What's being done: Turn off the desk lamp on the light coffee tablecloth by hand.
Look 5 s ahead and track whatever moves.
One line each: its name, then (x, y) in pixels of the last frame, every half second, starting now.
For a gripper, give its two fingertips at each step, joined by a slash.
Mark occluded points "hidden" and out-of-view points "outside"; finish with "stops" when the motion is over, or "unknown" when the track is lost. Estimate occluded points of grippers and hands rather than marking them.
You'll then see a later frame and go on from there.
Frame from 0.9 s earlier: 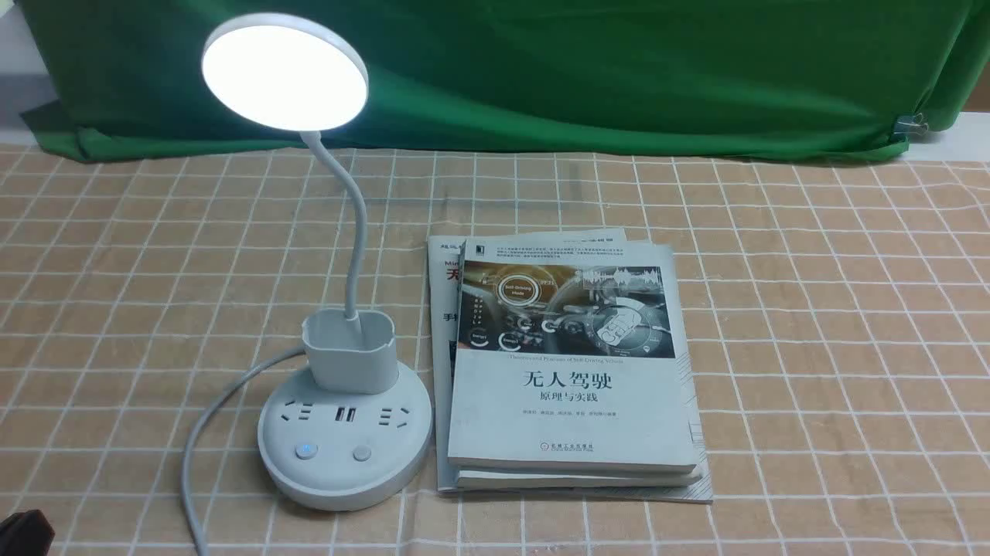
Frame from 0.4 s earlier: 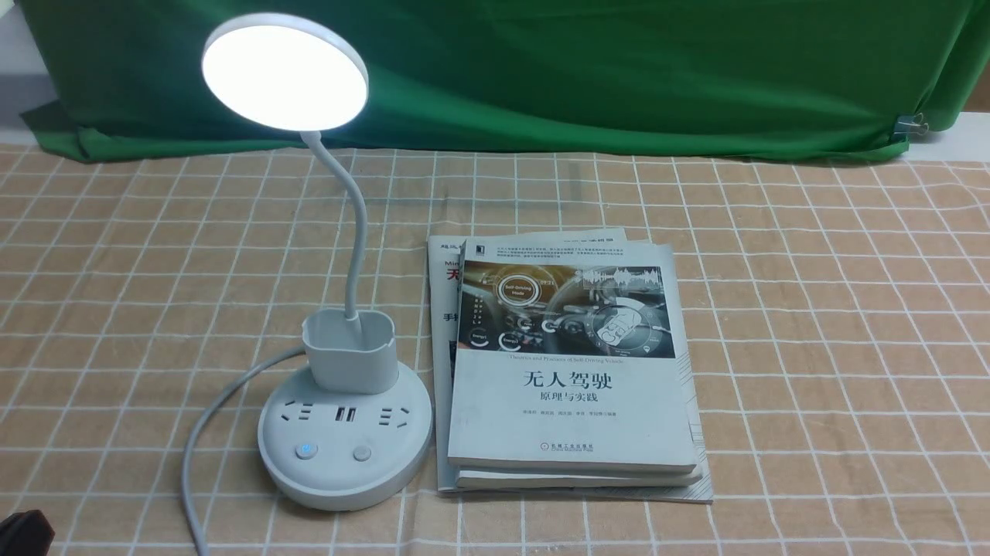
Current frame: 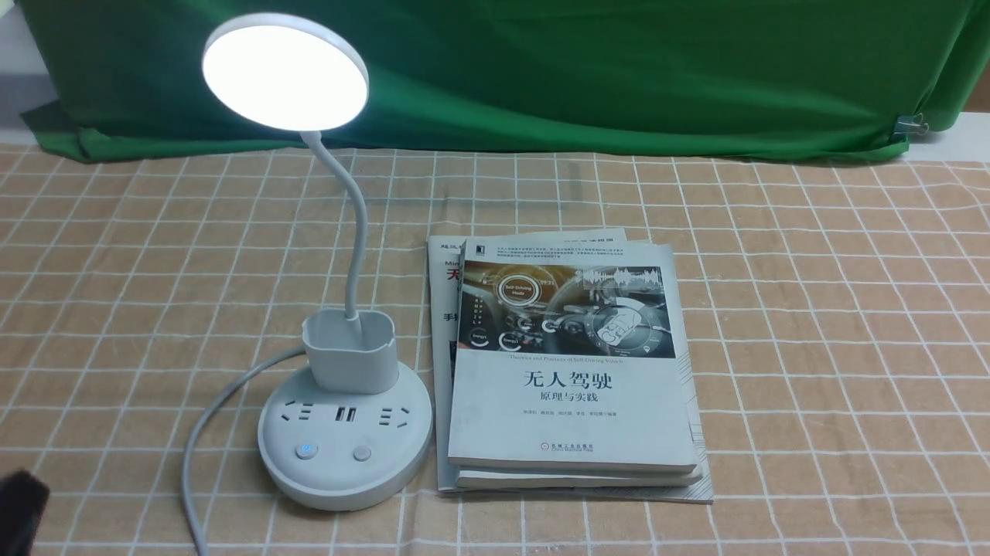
robot's left gripper: (5, 507)/(8, 507) outside (134, 474)/(136, 473) (343, 438)/(345, 438) (368, 439)/(370, 439) (371, 451)/(373, 451) (363, 449)/(365, 450) (367, 456)/(369, 457) (362, 431)/(364, 432) (365, 458)/(367, 459) (356, 432)/(358, 433)

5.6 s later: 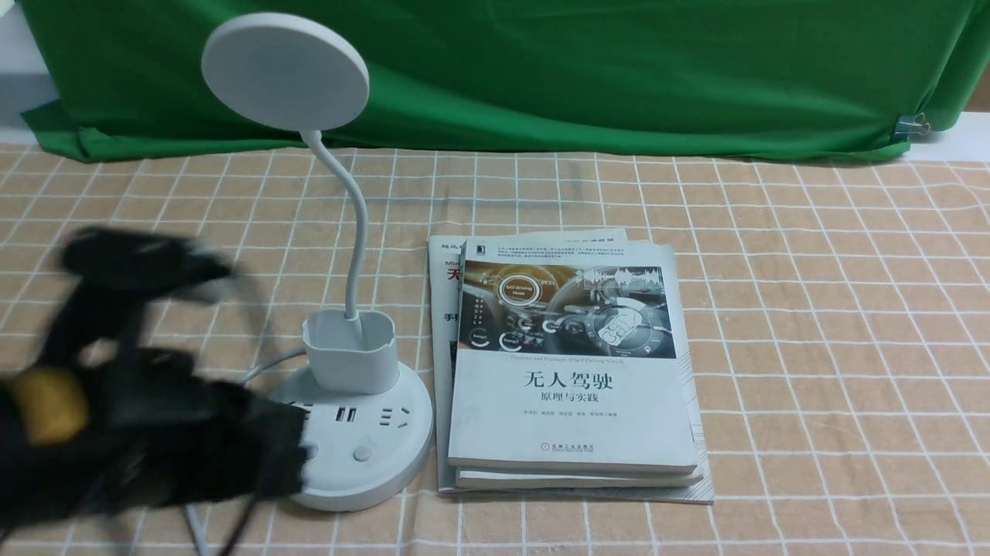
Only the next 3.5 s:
robot's left gripper: (295, 428)/(297, 429) (170, 449)/(172, 450) (168, 455)/(170, 456) outside (8, 544)/(9, 544) stops

